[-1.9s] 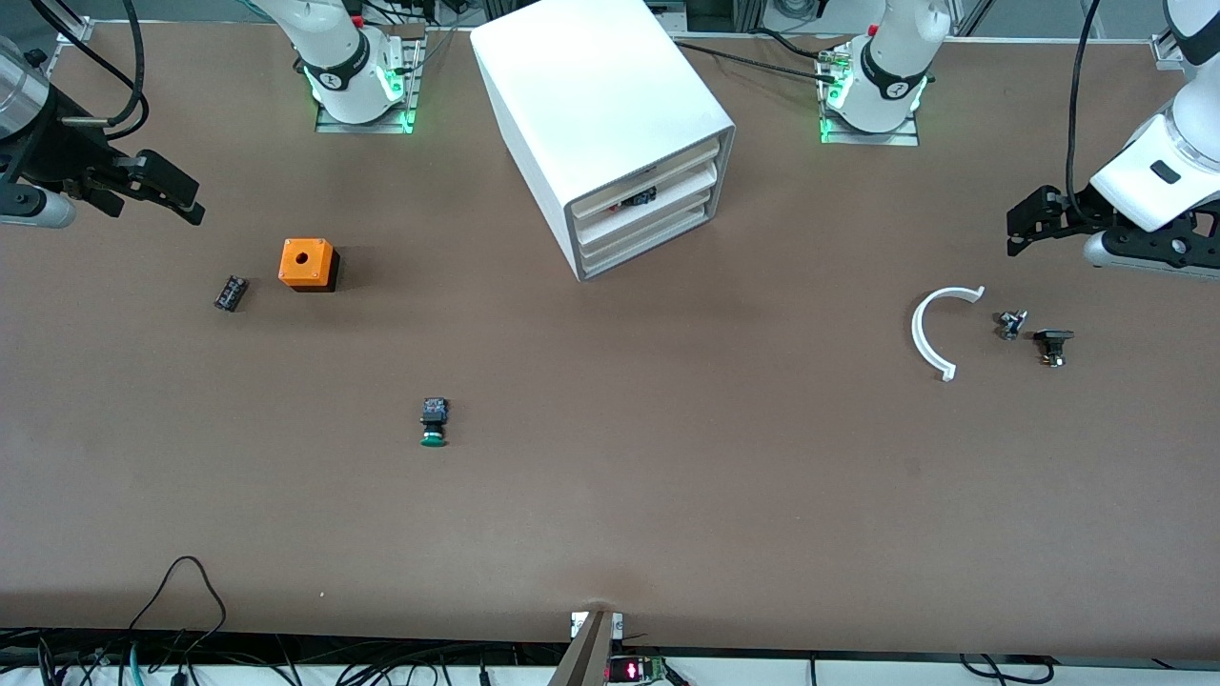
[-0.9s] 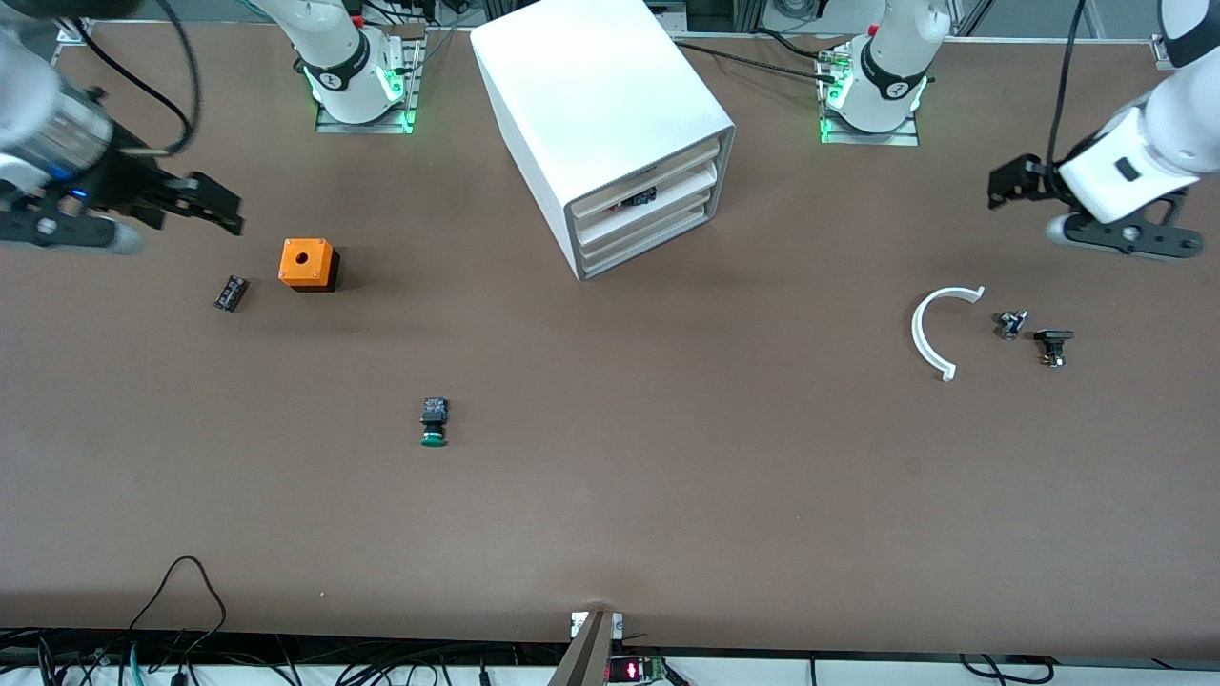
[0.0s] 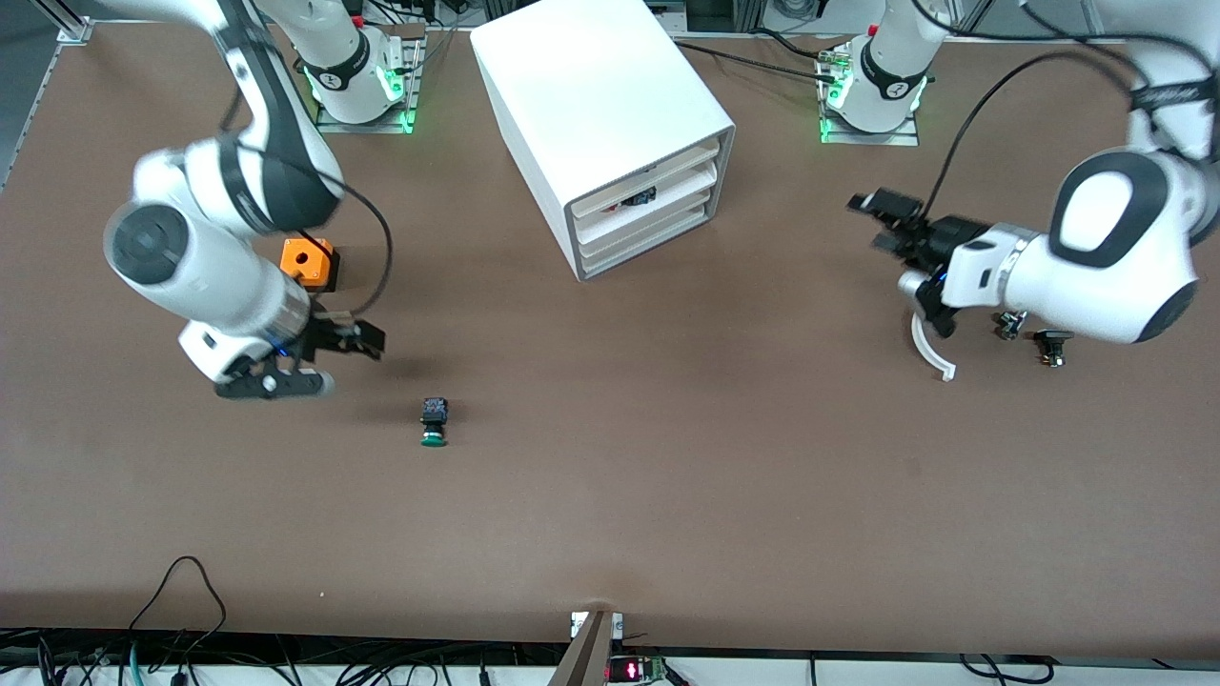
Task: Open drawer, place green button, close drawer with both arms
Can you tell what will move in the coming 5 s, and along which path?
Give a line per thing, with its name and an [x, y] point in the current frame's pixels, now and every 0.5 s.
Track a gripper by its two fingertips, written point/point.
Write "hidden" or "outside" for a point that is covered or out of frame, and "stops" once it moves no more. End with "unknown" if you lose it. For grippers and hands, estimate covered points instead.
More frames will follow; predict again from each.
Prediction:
green push button: [435, 421] [435, 421] [435, 421] [435, 421] [435, 421] [438, 422] [450, 419] [507, 397] [568, 364] [636, 319] [681, 300]
white drawer: [610, 170] [610, 170] [610, 170] [610, 170] [613, 173] [625, 191] [638, 211] [659, 243] [671, 262] stops
robot's left gripper: [850, 202]/[872, 238] [745, 235]/[758, 266] [699, 236]/[708, 260] [670, 218]/[675, 234] [660, 208]/[662, 219] [661, 213]/[661, 218] [691, 257]/[692, 261] [719, 294]/[720, 298] [731, 302]/[735, 314] [778, 296]/[790, 320] [837, 295]/[870, 316]
robot's right gripper: [313, 356]/[374, 354] [377, 394]/[430, 390] [403, 409]/[452, 408] [413, 411]/[456, 410] [423, 411]/[444, 410] [420, 409]/[442, 411] [446, 399]/[466, 409] [509, 376]/[528, 391] [572, 345]/[589, 362] [652, 298]/[663, 318] [697, 284]/[706, 304]

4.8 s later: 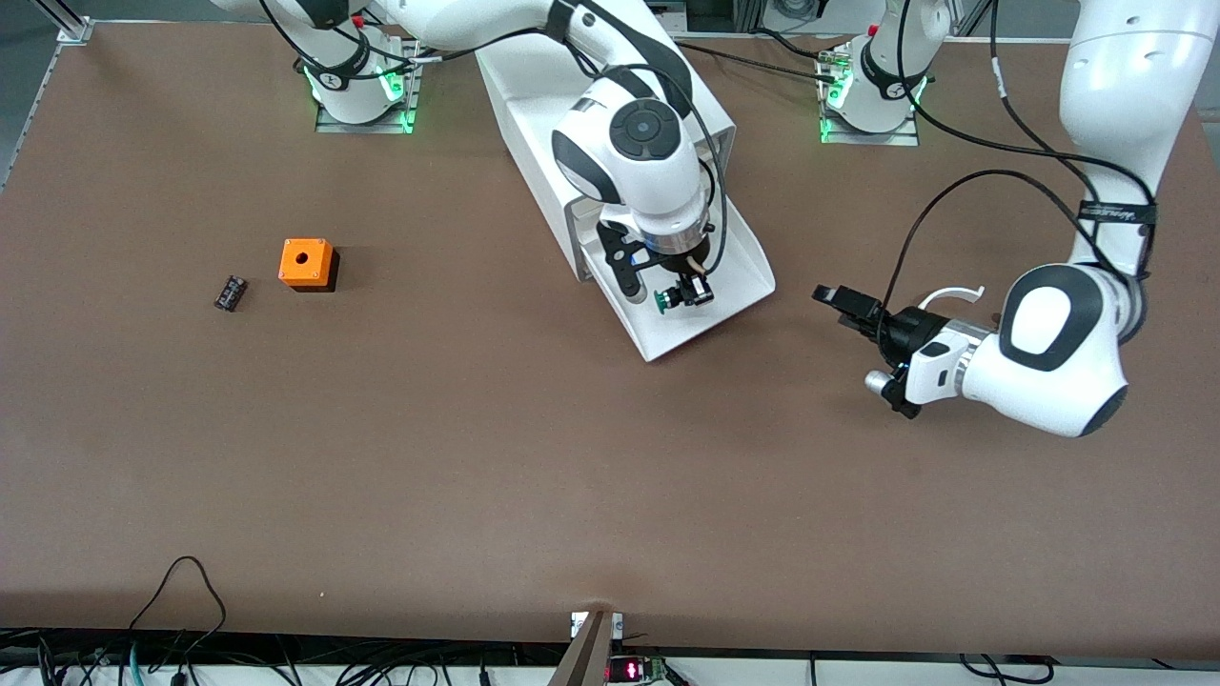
green push button: [679, 295] [685, 307] [688, 313] [688, 313] [688, 314] [688, 314] [688, 314] [686, 311] [669, 290] [652, 268] [640, 246]
white drawer: [671, 263] [671, 263] [671, 263] [671, 263] [671, 263] [671, 263] [671, 263] [669, 259] [654, 236] [639, 213] [624, 191]
robot's left gripper: [816, 292]/[840, 315] [874, 304]/[922, 321] [938, 343]/[1005, 363] [946, 360]/[1015, 372] [885, 382]/[946, 374] [780, 379]/[832, 360] [722, 365]/[768, 344] [707, 351]/[752, 332] [683, 327]/[729, 310] [665, 294]/[711, 281] [649, 272]/[695, 259]
robot's right gripper: [690, 280]/[699, 301] [698, 293]/[705, 313] [693, 292]/[706, 322] [666, 298]/[689, 342] [573, 337]/[611, 381] [419, 356]/[475, 385] [287, 354]/[352, 367] [205, 312]/[273, 318] [175, 264]/[246, 268] [175, 266]/[247, 269] [160, 267]/[234, 269]

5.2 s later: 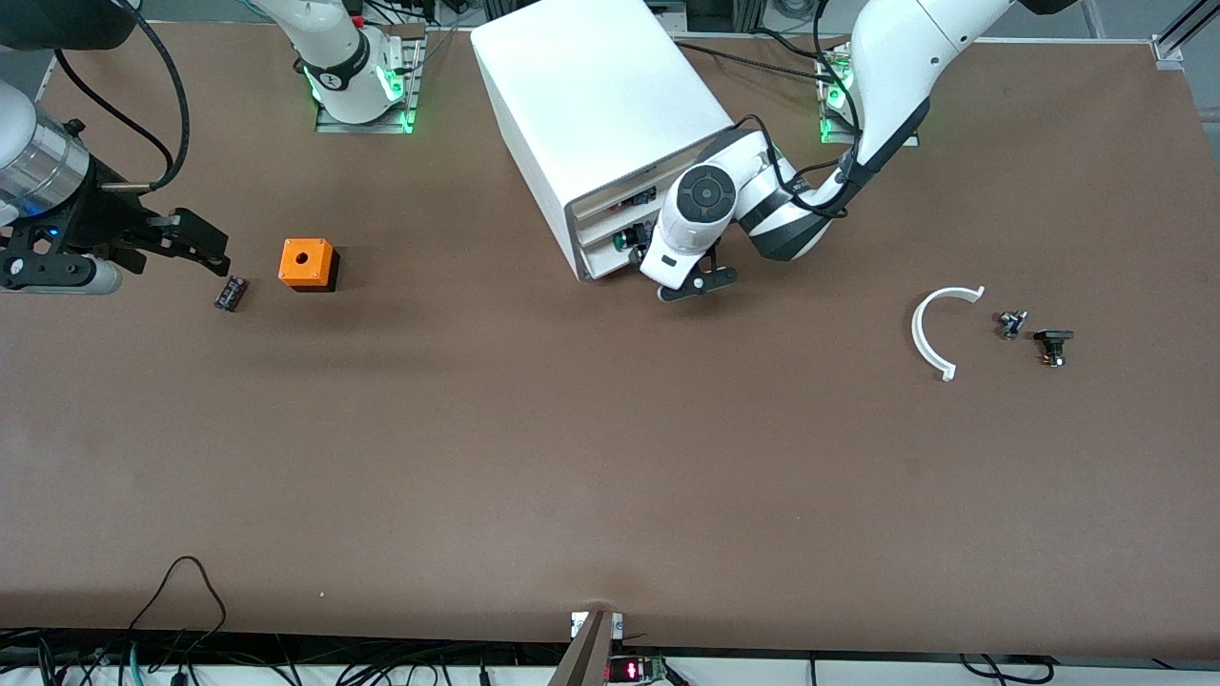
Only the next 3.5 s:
robot's left gripper: [645, 263]/[691, 250] [640, 255]/[686, 242] [637, 248]/[682, 235] [644, 250]/[690, 236] [688, 273]/[742, 259] [791, 306]/[854, 303] [913, 304]/[988, 318] [988, 272]/[1066, 283]
robot's right gripper: [146, 267]/[223, 269] [142, 266]/[221, 269] [118, 241]/[198, 246] [108, 227]/[188, 233] [83, 221]/[164, 230] stops

